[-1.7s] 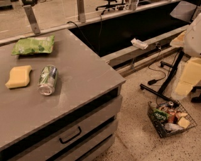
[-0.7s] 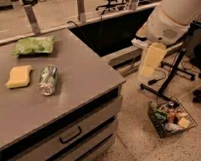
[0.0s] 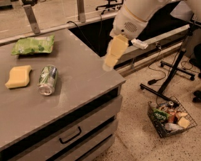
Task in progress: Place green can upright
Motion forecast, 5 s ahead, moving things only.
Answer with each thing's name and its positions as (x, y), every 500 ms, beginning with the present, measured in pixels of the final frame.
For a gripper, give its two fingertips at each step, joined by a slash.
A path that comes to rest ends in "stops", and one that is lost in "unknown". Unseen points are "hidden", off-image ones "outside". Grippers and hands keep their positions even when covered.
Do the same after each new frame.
gripper with yellow fingers: (107, 69)/(111, 35) (96, 69)/(103, 34) (85, 69)/(95, 34) (73, 67)/(89, 34) (61, 63)/(86, 38) (52, 60)/(84, 40) (49, 60)/(83, 41) (43, 63)/(81, 45) (35, 71)/(78, 57) (29, 77)/(76, 66) (23, 81)/(73, 73)

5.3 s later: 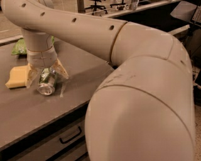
green soda can: (48, 80) (49, 77) (49, 72) (49, 64) (52, 57) (53, 56) (54, 55) (56, 54) (58, 53) (61, 50) (64, 48)
gripper with yellow fingers: (28, 87)/(68, 78) (36, 83)/(64, 77) (39, 77)/(62, 71) (40, 70)/(61, 63) (42, 63)/(61, 52) (43, 62)/(61, 51) (44, 62)/(62, 51) (47, 61)/(60, 49) (49, 61)/(57, 47) (52, 57)/(59, 44) (54, 54)/(60, 42)

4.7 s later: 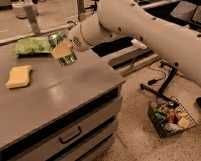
green soda can: (62, 49) (64, 48) (67, 47) (68, 46) (66, 46) (66, 46) (66, 47) (67, 49) (69, 53) (71, 57) (72, 60)
gripper with yellow fingers: (53, 55)/(60, 43) (55, 54)/(61, 42) (57, 53)/(62, 41) (59, 52)/(62, 39) (60, 54)/(61, 38) (61, 55)/(60, 37) (62, 57)/(61, 38) (64, 59)/(62, 40) (66, 63)/(64, 44) (68, 66)/(67, 49) (68, 69)/(67, 52)

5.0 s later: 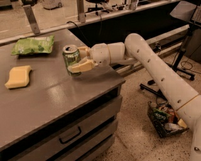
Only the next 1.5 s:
green soda can: (72, 60) (74, 65) (76, 66) (76, 66)
gripper with yellow fingers: (68, 69)/(67, 52) (70, 73)/(69, 56) (74, 80)/(71, 54) (82, 80)/(81, 48)

